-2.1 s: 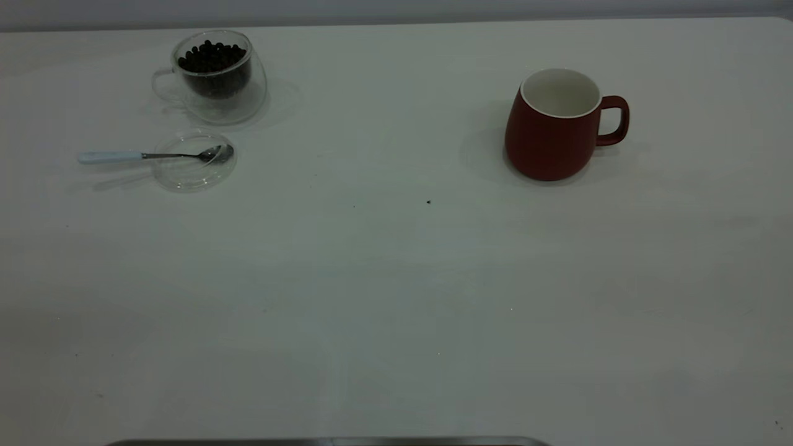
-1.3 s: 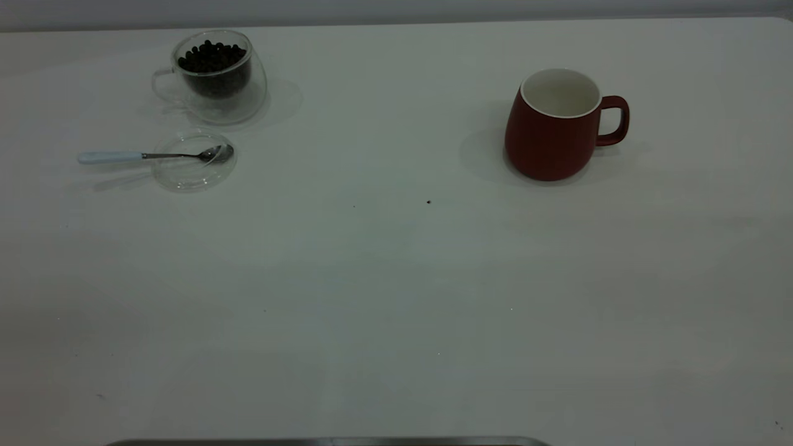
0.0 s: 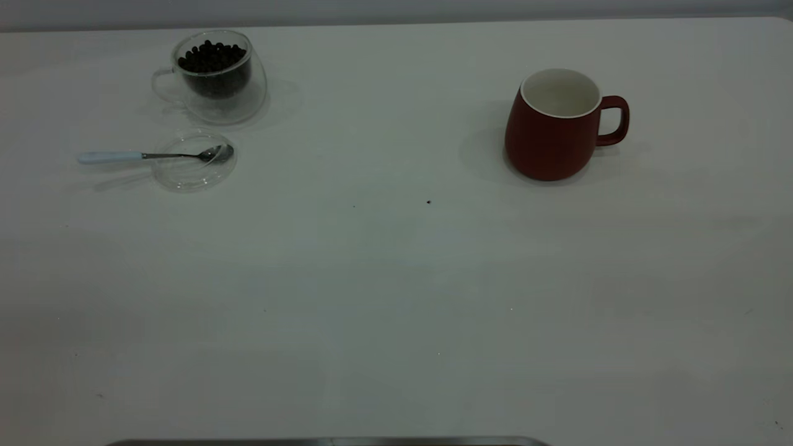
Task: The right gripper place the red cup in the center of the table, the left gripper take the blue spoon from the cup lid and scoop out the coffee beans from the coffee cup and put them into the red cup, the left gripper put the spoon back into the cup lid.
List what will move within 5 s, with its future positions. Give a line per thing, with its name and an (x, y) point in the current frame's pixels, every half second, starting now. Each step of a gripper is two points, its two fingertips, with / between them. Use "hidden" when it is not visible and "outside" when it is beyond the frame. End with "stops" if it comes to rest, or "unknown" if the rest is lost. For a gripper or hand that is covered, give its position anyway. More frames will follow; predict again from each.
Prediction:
red cup: (561, 124) (561, 124) (561, 124) (561, 124) (561, 124) (561, 124) (559, 125) (517, 135) (475, 135) (433, 135) (395, 135)
robot's right gripper: outside outside outside outside (665, 51)/(715, 50) (577, 42)/(620, 43) (559, 98)/(599, 97) (494, 111)/(535, 107) (405, 127)/(445, 119) (377, 122)/(418, 115) (376, 104)/(417, 98)

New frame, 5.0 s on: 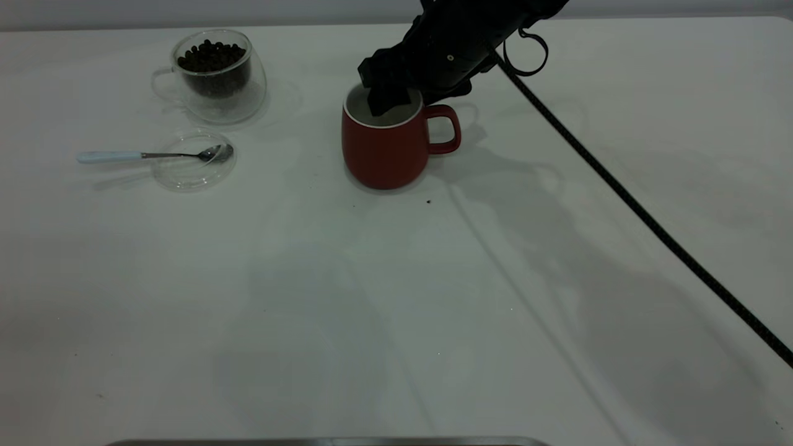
robot's right gripper: (375, 106)/(417, 100) (377, 112)/(415, 99) (449, 11)/outside outside outside outside outside outside stops

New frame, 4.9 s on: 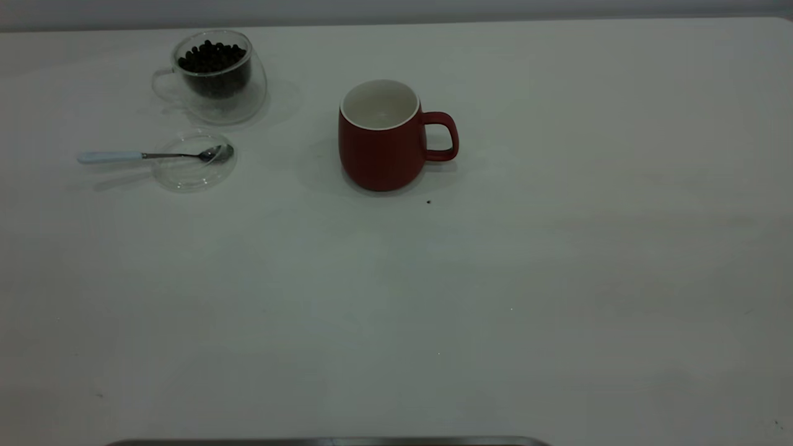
blue-handled spoon: (156, 156) (156, 156) (156, 156) (156, 156) (156, 156) (156, 156) (156, 156) (156, 155) (158, 148) (147, 117) (126, 62)
robot's left gripper: outside outside outside outside (9, 185)/(22, 151) (74, 161)/(88, 130) (99, 162)/(116, 134) (110, 177)/(128, 152) (119, 168)/(126, 157) (127, 161)/(130, 154) (83, 104)/(86, 97)

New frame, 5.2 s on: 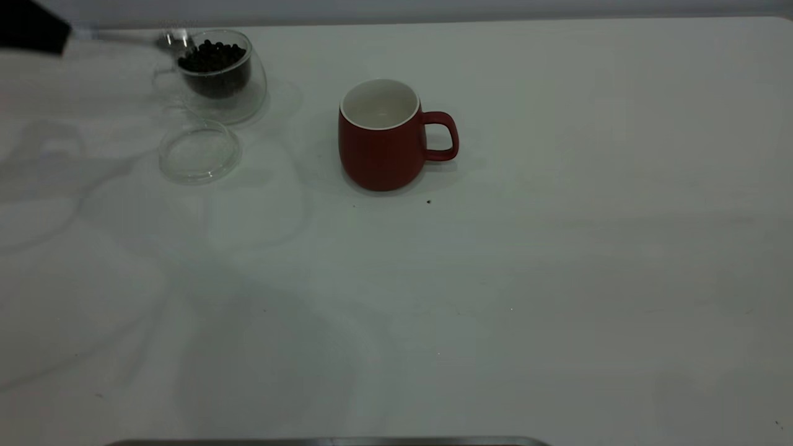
blue-handled spoon: (115, 36) (138, 43) (162, 49) (177, 61) (173, 67) (163, 66) (155, 62) (148, 57) (144, 52) (141, 45) (144, 42)
robot's left gripper: (58, 32)/(61, 25) (84, 27)/(87, 19) (136, 57)/(139, 50) (152, 75)/(155, 68) (145, 78)/(148, 70) (139, 74)/(142, 65) (137, 74)/(139, 65) (111, 63)/(113, 54) (112, 59)/(113, 50) (112, 57)/(114, 47) (104, 51)/(106, 42)

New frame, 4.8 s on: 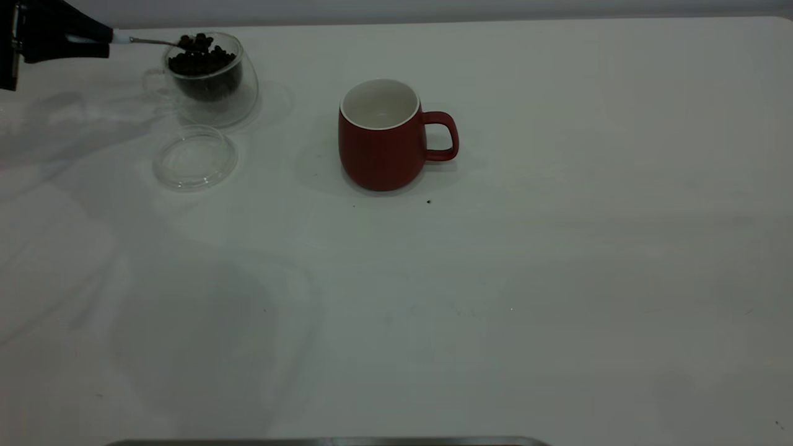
blue-handled spoon: (140, 41) (150, 44) (148, 37) (145, 29) (148, 25) (151, 21) (189, 22) (236, 24) (277, 28) (313, 48) (318, 60)
robot's left gripper: (105, 48)/(107, 38) (115, 52)/(117, 42) (115, 42)/(117, 33) (107, 38)/(110, 28) (104, 37)/(107, 27) (111, 24)/(113, 14) (145, 22)/(148, 12) (203, 24)/(207, 14) (246, 28)/(250, 18) (286, 41)/(290, 32) (285, 57)/(290, 50)

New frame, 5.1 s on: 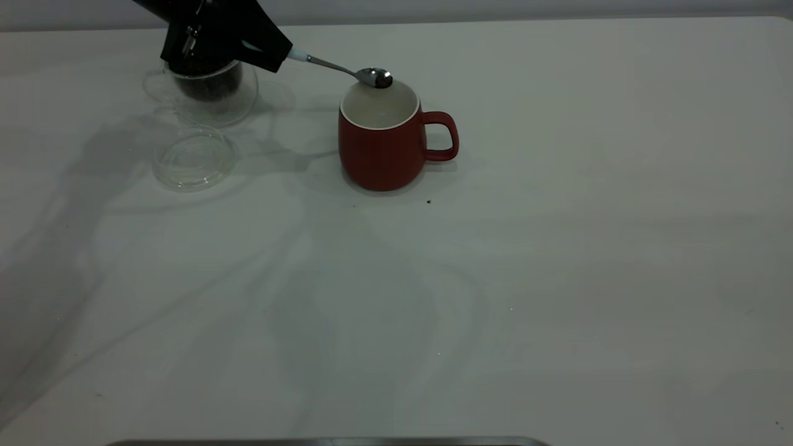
blue-handled spoon: (317, 62) (315, 72) (317, 75) hidden (139, 0) (140, 70) (141, 153) (150, 167) (153, 167) (159, 153) (162, 159)
robot's left gripper: (284, 60)/(289, 52) (280, 66)/(284, 62) (277, 71)/(279, 70) outside outside (34, 132)/(36, 122) (101, 178)/(104, 170) (126, 191)/(128, 183) (127, 196)/(132, 172) (129, 174)/(129, 129) (130, 185)/(132, 141)

